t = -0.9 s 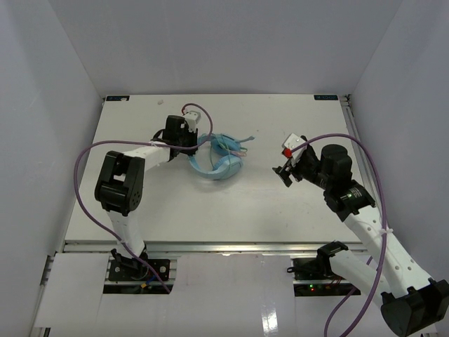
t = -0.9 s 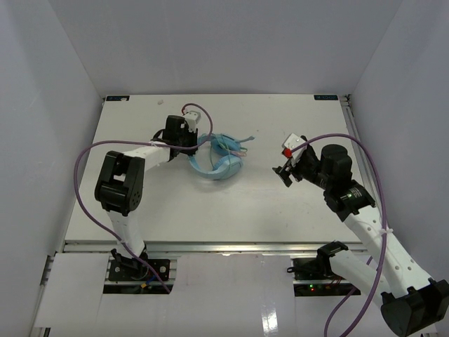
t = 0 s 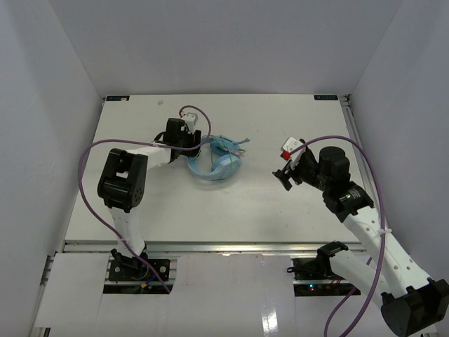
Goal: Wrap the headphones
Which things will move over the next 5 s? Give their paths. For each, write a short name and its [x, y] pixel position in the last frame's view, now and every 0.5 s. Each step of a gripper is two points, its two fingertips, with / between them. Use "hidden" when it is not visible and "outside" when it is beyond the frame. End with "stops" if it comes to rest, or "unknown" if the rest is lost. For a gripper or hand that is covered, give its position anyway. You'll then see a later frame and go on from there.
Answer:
light blue headphones with cable: [216, 158] [217, 154] [213, 156] [211, 157] [209, 157] [208, 157] [206, 156] [204, 156] [202, 155] [199, 154] [197, 155]
robot's left gripper: [187, 147]/[200, 150] [184, 141]/[197, 144] [181, 146]/[194, 148] [178, 150]/[193, 151] [177, 150]/[192, 151] [177, 151]/[190, 151] [182, 151]/[188, 151] [180, 151]/[188, 151] [175, 151]/[184, 151] [166, 151]/[178, 151] [165, 153]/[176, 151]

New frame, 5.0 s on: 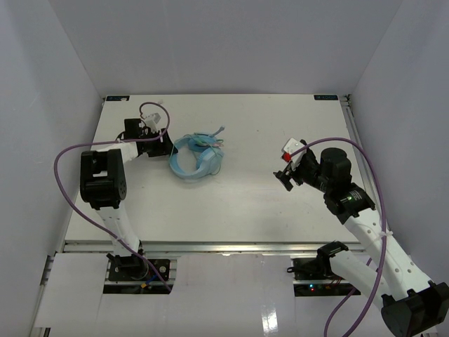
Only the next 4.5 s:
robot's left gripper: [166, 153]/[177, 151] [164, 155]/[174, 152] [160, 156]/[170, 152] [147, 149]/[160, 145] [136, 147]/[149, 142] [126, 139]/[146, 133] [156, 152]/[170, 153] [169, 164]/[182, 166] [169, 167]/[182, 169] [169, 168]/[182, 170]

